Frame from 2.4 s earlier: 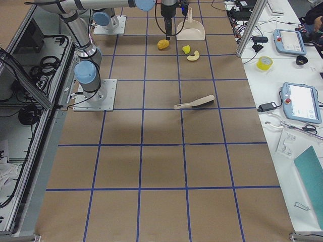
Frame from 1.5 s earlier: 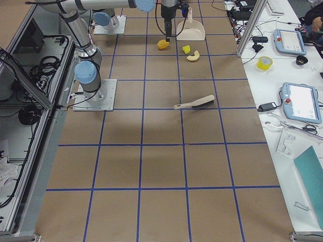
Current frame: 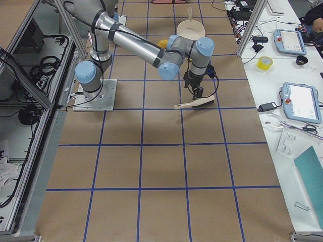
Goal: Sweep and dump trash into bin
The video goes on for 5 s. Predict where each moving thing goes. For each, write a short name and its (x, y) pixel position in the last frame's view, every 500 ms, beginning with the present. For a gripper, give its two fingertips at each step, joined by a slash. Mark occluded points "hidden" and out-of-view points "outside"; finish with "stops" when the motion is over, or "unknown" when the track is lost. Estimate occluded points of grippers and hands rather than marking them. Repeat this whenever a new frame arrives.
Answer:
beige hand brush: (196, 103) (196, 103) (196, 103) (195, 102) (195, 102) (195, 102) (196, 94) (196, 83) (190, 73) (184, 63) (184, 59)
robot's left gripper: (181, 1)/(174, 4) (190, 6)/(181, 8) (195, 10)/(185, 11) (194, 12)/(185, 12) (193, 12)/(184, 12) (194, 14)/(186, 15) (194, 16)/(186, 16) (192, 17)/(188, 17) stops
robot's right gripper: (186, 88)/(193, 99) (181, 98)/(188, 109) (178, 100)/(184, 110) (178, 102)/(183, 110) (179, 105)/(181, 108) (179, 106)/(181, 109) (180, 100)/(182, 103) (180, 84)/(181, 87) (173, 66)/(173, 69) (167, 58)/(167, 60) (167, 55)/(167, 58)

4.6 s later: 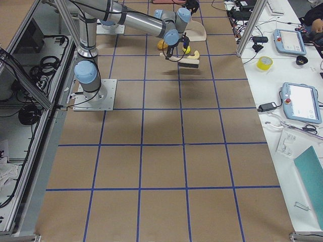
beige hand brush: (183, 61) (184, 58) (185, 56) (186, 49) (186, 43) (186, 37) (183, 33) (183, 32) (184, 33) (176, 37) (169, 42)
beige dustpan: (192, 29) (192, 29) (192, 29) (192, 29) (192, 29) (192, 29) (191, 29) (188, 29) (185, 28) (177, 29) (170, 29)
yellow sponge piece: (186, 49) (186, 49) (186, 49) (186, 44) (186, 38) (186, 31) hidden hidden (180, 27) (172, 27) (164, 27)
pale curved peel piece: (194, 56) (194, 56) (195, 55) (197, 50) (200, 45) (202, 39) (201, 38) (198, 38) (195, 38) (185, 36) (178, 35)
robot's left gripper: (191, 18)/(187, 18) (190, 18)/(187, 18) (191, 18)/(187, 18) (190, 18)/(187, 18) (190, 18)/(187, 18) (191, 18)/(187, 18) (191, 18)/(187, 18) (191, 17)/(187, 17) (187, 16)/(183, 16) (178, 15)/(174, 15) (170, 15)/(166, 15)
robot's right gripper: (167, 57)/(167, 59) (168, 55)/(168, 57) (170, 52)/(170, 54) (171, 46)/(170, 48) (173, 38)/(172, 40) (173, 33)/(173, 36) (170, 28)/(169, 30) (166, 24)/(165, 26) (168, 27)/(167, 29) (162, 29)/(161, 31) (152, 37)/(151, 39)

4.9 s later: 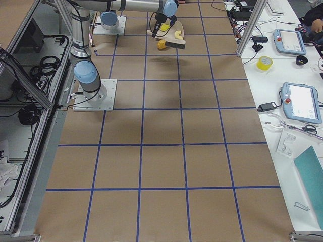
beige hand brush: (170, 41) (167, 42) (164, 44) (161, 45) (164, 41) (167, 36) (169, 33) (170, 34) (179, 40) (192, 47) (201, 59)
orange potato-shaped lump: (163, 44) (163, 44) (163, 43) (163, 43) (167, 37) (170, 31) (171, 27) (171, 27) hidden hidden hidden
robot's left gripper: (171, 15)/(168, 15) (169, 15)/(165, 15) (169, 15)/(165, 14) (169, 15)/(165, 15) (169, 15)/(165, 15) (169, 15)/(165, 14) (169, 14)/(165, 14) (169, 14)/(166, 14) (170, 12)/(167, 12) (173, 2)/(169, 2) outside
robot's right gripper: (154, 35)/(154, 37) (148, 40)/(147, 42) (146, 40)/(145, 42) (146, 41)/(145, 42) (151, 35)/(150, 37) (156, 29)/(154, 31) (155, 27)/(154, 29) (154, 27)/(153, 29) (160, 31)/(159, 33) (173, 40)/(172, 42) (184, 57)/(184, 60)

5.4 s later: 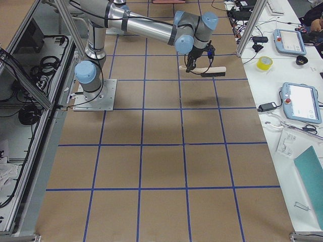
beige hand brush: (206, 71) (203, 83) (200, 94) (198, 98) (197, 99) (196, 100) stops
robot's right gripper: (187, 69)/(187, 72) (184, 81)/(185, 85) (182, 90)/(182, 94) (180, 94)/(180, 98) (179, 96)/(180, 99) (179, 97)/(179, 100) (179, 95)/(179, 102) (182, 89)/(182, 99) (180, 71)/(179, 82) (179, 46)/(178, 56) (177, 37)/(176, 47)

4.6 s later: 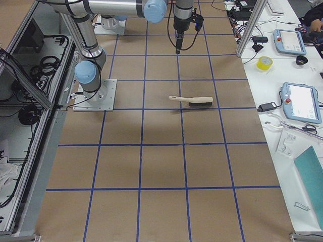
beige dustpan: hidden hidden (195, 5) (193, 15) (191, 27) stops
robot's left gripper: outside outside outside (191, 7)/(188, 7) (191, 14)/(187, 13) (192, 15)/(188, 15) (193, 14)/(186, 14) (192, 7)/(183, 7) (183, 1)/(175, 3) outside outside
robot's right gripper: (179, 43)/(177, 53) (177, 36)/(176, 46) (175, 33)/(175, 43) stops

